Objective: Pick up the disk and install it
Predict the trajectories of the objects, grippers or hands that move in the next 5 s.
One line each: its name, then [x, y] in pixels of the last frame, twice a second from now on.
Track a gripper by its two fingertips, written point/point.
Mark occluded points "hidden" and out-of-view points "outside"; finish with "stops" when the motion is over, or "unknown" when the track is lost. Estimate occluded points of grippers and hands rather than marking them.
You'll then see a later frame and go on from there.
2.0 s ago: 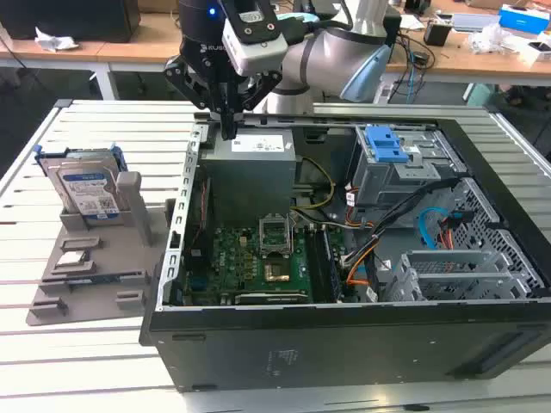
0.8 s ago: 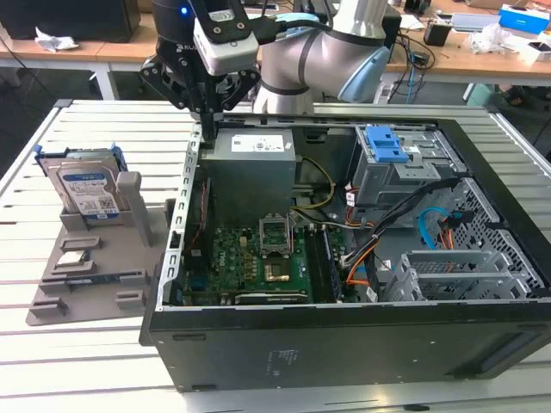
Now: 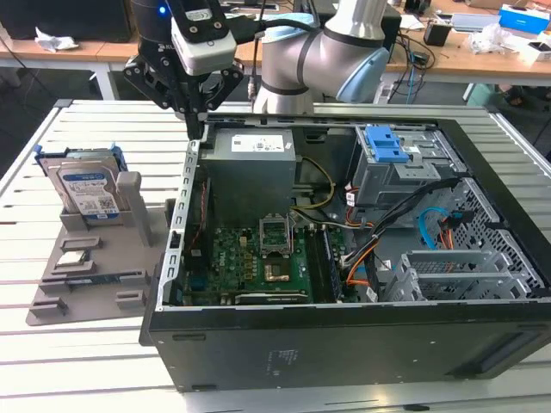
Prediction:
black two-finger gripper: [192, 139]/[199, 139] [185, 139]/[192, 138] [179, 139]/[185, 138] [172, 139]/[179, 138] [167, 139]/[174, 138] [162, 139]/[169, 138] [157, 139]/[165, 138] [153, 139]/[160, 138] [147, 139]/[155, 138] [140, 139]/[148, 138] [132, 139]/[140, 138]

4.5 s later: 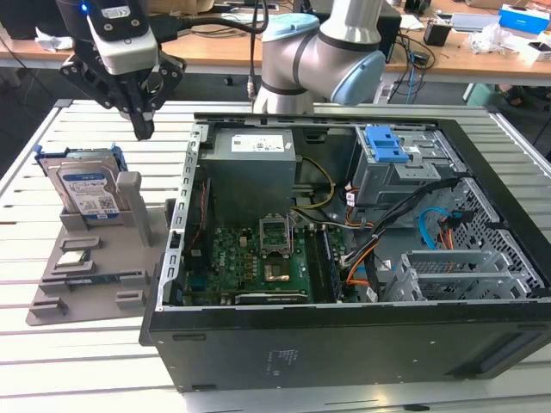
black two-finger gripper: [140, 139]/[148, 138] [132, 139]/[140, 138] [124, 139]/[132, 138] [116, 139]/[124, 138] [108, 139]/[115, 138] [99, 139]/[107, 138] [90, 139]/[98, 138] [82, 139]/[90, 138] [73, 139]/[81, 138] [65, 139]/[72, 138] [48, 139]/[56, 138]

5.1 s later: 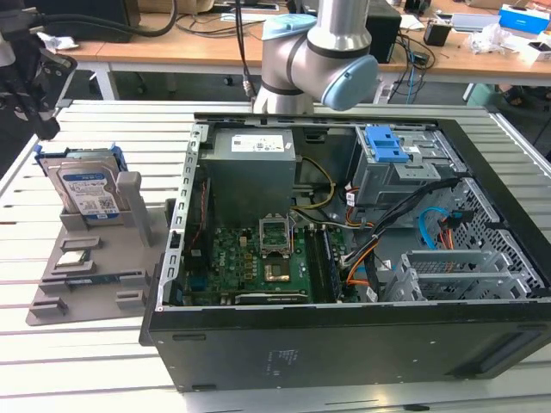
black two-finger gripper: [45, 139]/[53, 138] [35, 139]/[42, 138] [27, 139]/[34, 138] [22, 139]/[30, 138] stops

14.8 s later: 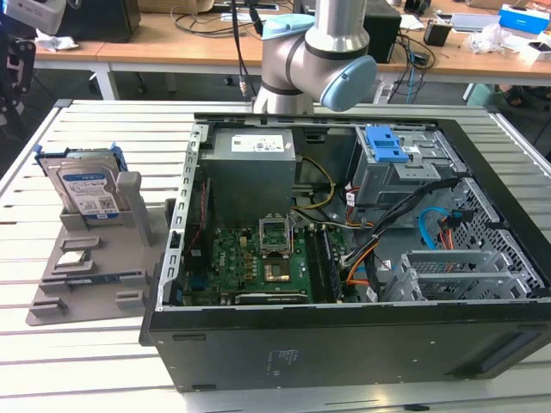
black two-finger gripper: [16, 139]/[23, 136] [16, 139]/[23, 136] [16, 139]/[22, 135] [16, 139]/[22, 135] [15, 139]/[21, 135] [15, 139]/[21, 135] [15, 139]/[20, 135] [15, 139]/[19, 135] [13, 141]/[20, 133] [7, 147]/[25, 124] [2, 153]/[31, 116]

